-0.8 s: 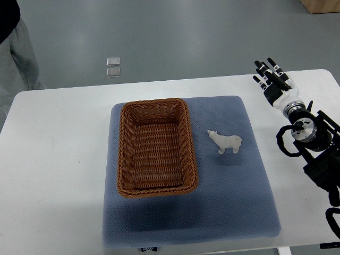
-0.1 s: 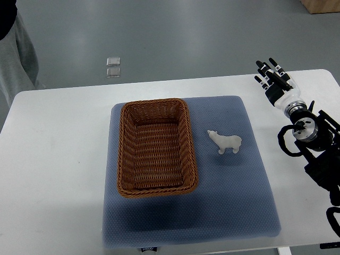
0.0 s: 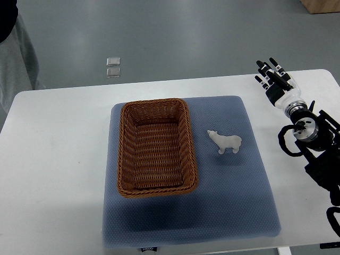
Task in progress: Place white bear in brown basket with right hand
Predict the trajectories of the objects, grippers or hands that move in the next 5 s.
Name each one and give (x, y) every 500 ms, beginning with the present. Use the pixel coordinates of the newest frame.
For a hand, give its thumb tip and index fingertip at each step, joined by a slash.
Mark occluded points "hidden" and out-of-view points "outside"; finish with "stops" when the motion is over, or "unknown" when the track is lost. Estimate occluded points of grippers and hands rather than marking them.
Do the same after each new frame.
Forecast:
white and black robot hand: (258, 63)/(271, 59) (258, 62)/(271, 58) (257, 61)/(270, 56) (259, 55)/(272, 44) (258, 50)/(272, 35) (234, 59)/(243, 30) (246, 72)/(233, 36) (239, 129)/(212, 99) (236, 142)/(209, 114) (233, 153)/(208, 128) (231, 152)/(211, 131)

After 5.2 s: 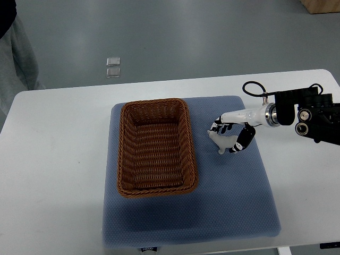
white toy bear: (225, 141) (224, 144) (222, 131) (198, 103) (164, 136) (157, 148) (157, 154) (157, 161) stops
white and black robot hand: (231, 151)/(211, 131) (226, 151)/(214, 137) (223, 139)/(211, 124) (201, 111)/(188, 95) (170, 142)/(153, 129) (165, 151)/(144, 138) (168, 154)/(141, 139) (171, 156)/(139, 141) (192, 90)/(171, 54) (218, 53)/(224, 20) (256, 53)/(270, 45)

